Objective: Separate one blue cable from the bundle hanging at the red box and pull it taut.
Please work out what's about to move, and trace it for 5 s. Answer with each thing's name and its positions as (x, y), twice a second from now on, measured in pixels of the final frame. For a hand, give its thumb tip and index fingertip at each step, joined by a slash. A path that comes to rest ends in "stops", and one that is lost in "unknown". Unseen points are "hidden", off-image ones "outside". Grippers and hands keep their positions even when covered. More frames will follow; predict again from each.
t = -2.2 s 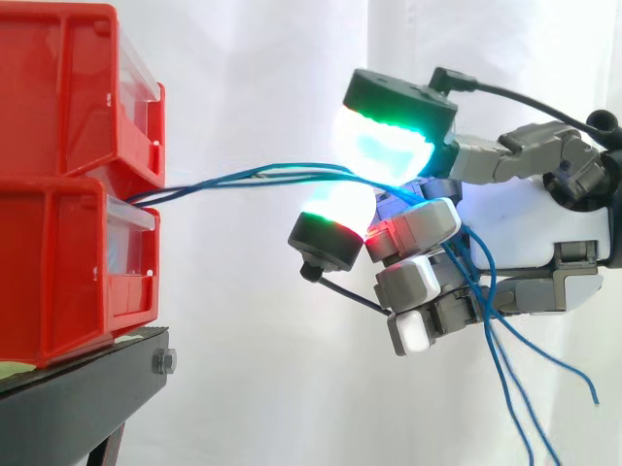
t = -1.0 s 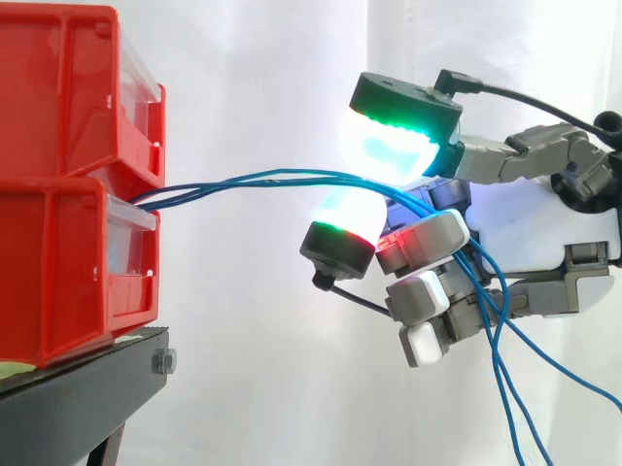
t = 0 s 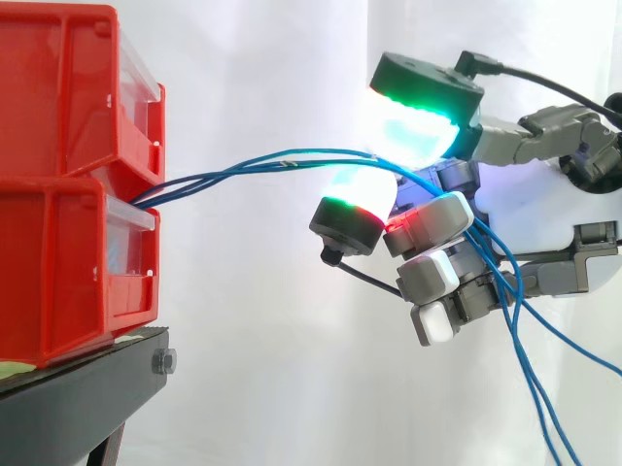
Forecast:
blue cable: (416, 182) (412, 184) (408, 186) (391, 198) (323, 245) (269, 282) stops
blue cable: (404, 174) (407, 180) (409, 187) (410, 192) (407, 191) (404, 190) stops
five-fingered robot hand: (392, 151)/(374, 170) (390, 152)/(373, 165) (388, 152)/(371, 159) (386, 152)/(370, 156) (379, 150)/(368, 160) (373, 146)/(366, 163) (367, 139)/(365, 161) (364, 137)/(366, 161) (363, 137)/(367, 161) (368, 139)/(368, 161) (371, 142)/(369, 162)

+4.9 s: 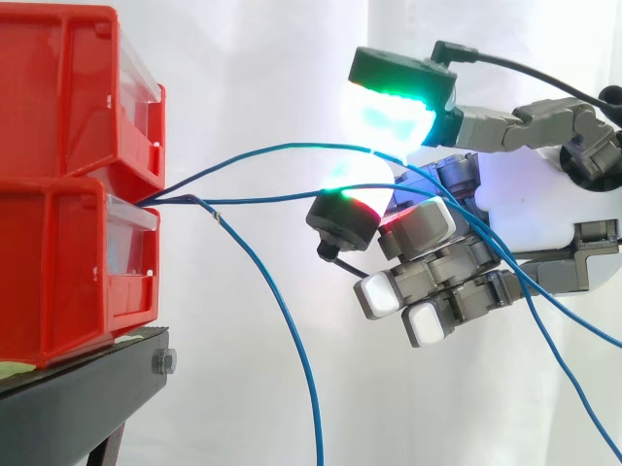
blue cable: (411, 168) (406, 167) (408, 179) (404, 170) (401, 161) (398, 155) (397, 154) (389, 220) (401, 220) (384, 175) (397, 152)
blue cable: (270, 282) (273, 280) (253, 294) (252, 297) (251, 300) (251, 302) (253, 304) (254, 304) (266, 299) (257, 303) (256, 307)
blue cable: (403, 188) (403, 183) (402, 198) (389, 228) (376, 257) (366, 276) (362, 280) (391, 282) (393, 262) (386, 280) (247, 327)
five-fingered robot hand: (371, 141)/(368, 162) (371, 145)/(369, 162) (374, 155)/(371, 171) (377, 149)/(374, 164) (380, 143)/(377, 157) (384, 141)/(381, 153) (389, 145)/(386, 155) (389, 214)/(385, 226) (405, 214)/(403, 230) (432, 166)/(433, 182) (436, 143)/(440, 160)

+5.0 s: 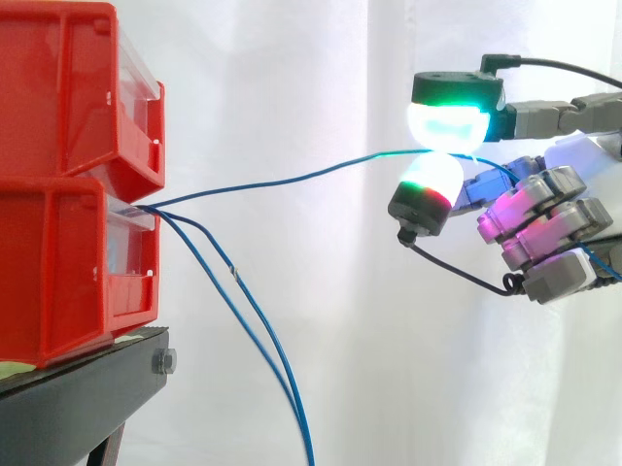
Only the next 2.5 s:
blue cable: (397, 152) (394, 133) (398, 176) (406, 146) stops
blue cable: (247, 327) (233, 331) (227, 332) stops
five-fingered robot hand: (436, 143)/(440, 160) (429, 126)/(430, 143) (444, 170)/(443, 185) (439, 142)/(436, 158) stops

